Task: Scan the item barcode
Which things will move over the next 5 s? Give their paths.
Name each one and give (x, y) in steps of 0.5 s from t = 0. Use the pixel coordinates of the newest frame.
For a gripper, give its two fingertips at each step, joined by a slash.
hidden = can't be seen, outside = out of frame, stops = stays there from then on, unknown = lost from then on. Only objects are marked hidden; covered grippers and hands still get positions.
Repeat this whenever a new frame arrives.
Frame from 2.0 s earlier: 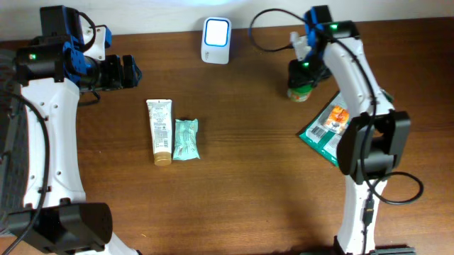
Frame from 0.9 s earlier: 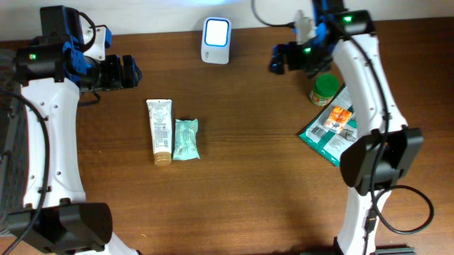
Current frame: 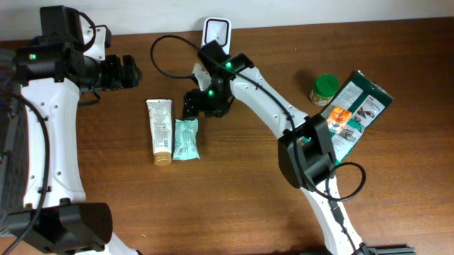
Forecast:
small mint-green packet: (187, 140) (186, 140) (195, 136) (230, 123) (223, 125) (223, 125) (224, 126) stops
robot's right gripper: (184, 117)/(203, 116) (182, 129)/(198, 127) (196, 131)/(199, 131) (230, 111)/(235, 112) (233, 100)/(248, 98) (221, 99)/(235, 95) (236, 127)/(251, 125) (231, 108)/(231, 108) (233, 128)/(233, 128) (232, 102)/(237, 102) (229, 111)/(241, 111)

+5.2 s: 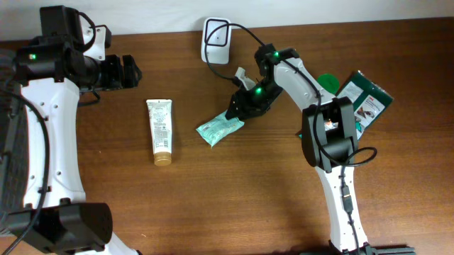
small mint-green packet: (221, 128) (226, 118) (234, 103) (242, 88) (226, 38) hidden hidden (214, 14) (268, 53) (305, 83) (335, 107)
robot's right gripper: (227, 117)/(237, 118) (220, 128)/(221, 128) (242, 95)/(242, 95) (252, 82)/(252, 82) (250, 50)/(250, 50) outside (214, 11)/(214, 10) (220, 12)/(220, 12) (269, 30)/(269, 30) (336, 86)/(337, 86) (340, 94)/(350, 95)

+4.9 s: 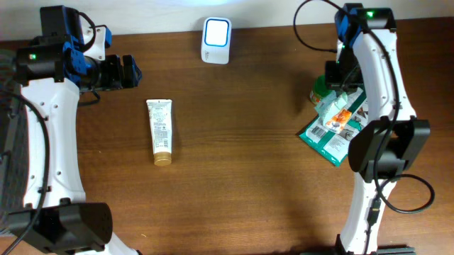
white tube with gold cap: (161, 132) (161, 132) (161, 132) (161, 132) (161, 132) (161, 132) (173, 125) (179, 122) (179, 123) (180, 129) (196, 130)
robot's left gripper: (100, 81)/(138, 76) (100, 81)/(138, 76) (100, 81)/(138, 76) (100, 81)/(138, 76) (110, 93)/(110, 93) (140, 134)/(140, 134) (180, 139)/(180, 139) (177, 99)/(178, 99) (156, 107)/(156, 107) (159, 131)/(159, 131) (187, 143)/(187, 143)
robot's right gripper: (340, 95)/(341, 95) (317, 87)/(332, 89) (237, 89)/(255, 87) (240, 107)/(258, 105) (243, 106)/(261, 104) (244, 106)/(262, 104) (244, 105)/(262, 104) (244, 105)/(262, 104) (244, 105)/(262, 104) (244, 106)/(262, 104) (240, 109)/(258, 107)

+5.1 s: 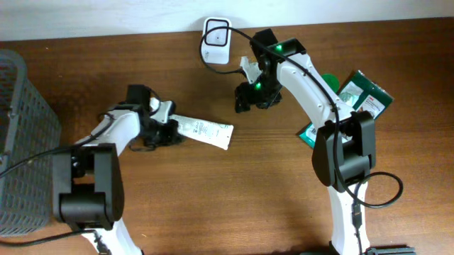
white tube with gold cap: (200, 130) (200, 129) (199, 129) (198, 129) (194, 131) (195, 129) (198, 122) (202, 121) (197, 140) (196, 139) (195, 132)
robot's left gripper: (181, 141)/(181, 141) (167, 128)/(167, 128) (158, 115)/(158, 115) (110, 94)/(110, 94) (109, 96)/(112, 95) (110, 100)/(114, 98) (110, 100)/(114, 98) (115, 99)/(115, 99) (158, 108)/(158, 108) (170, 114)/(170, 114) (184, 117)/(184, 117)
robot's right gripper: (238, 110)/(255, 107) (233, 113)/(249, 107) (224, 118)/(239, 112) (211, 135)/(222, 127) (201, 146)/(205, 144) (208, 141)/(208, 141) (208, 137)/(216, 134) (204, 134)/(204, 134) (208, 157)/(208, 157) (204, 146)/(204, 146) (205, 144)/(207, 143)

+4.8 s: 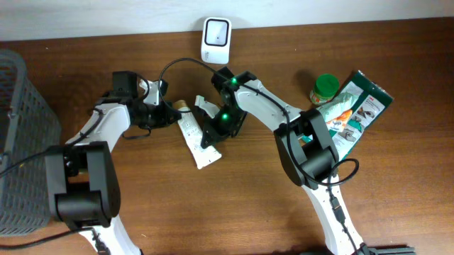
white tube with gold cap: (196, 135) (195, 128) (193, 125) (195, 123) (201, 122) (215, 123) (249, 100) (251, 91) (252, 71) hidden (237, 32)
robot's left gripper: (179, 117)/(179, 117) (185, 120)/(185, 120) (183, 125)/(183, 125) (187, 129)/(187, 129) (187, 129)/(187, 129) (159, 113)/(159, 113) (128, 110)/(130, 110) (109, 113)/(142, 109) stops
robot's right gripper: (204, 145)/(204, 145) (196, 136)/(203, 135) (192, 130)/(199, 130) (193, 127)/(200, 128) (194, 126)/(195, 126) (215, 128)/(215, 128) (249, 105)/(250, 105) (250, 102)/(250, 102) (257, 97)/(257, 97) (245, 22)/(245, 22) (244, 39)/(244, 39)

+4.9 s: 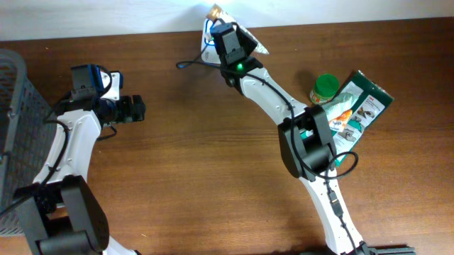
white tube with gold cap: (238, 31) (235, 38) (245, 45) (285, 108) (305, 132) (309, 135) stops
robot's right gripper: (243, 37)/(243, 37) (240, 41)/(240, 40) (244, 49)/(244, 49) (283, 115)/(284, 115) (291, 131)/(309, 132) (295, 105)/(320, 104) (317, 137)/(361, 133) (326, 133)/(373, 129) (311, 134)/(352, 119) (298, 161)/(333, 148) (300, 159)/(336, 148)

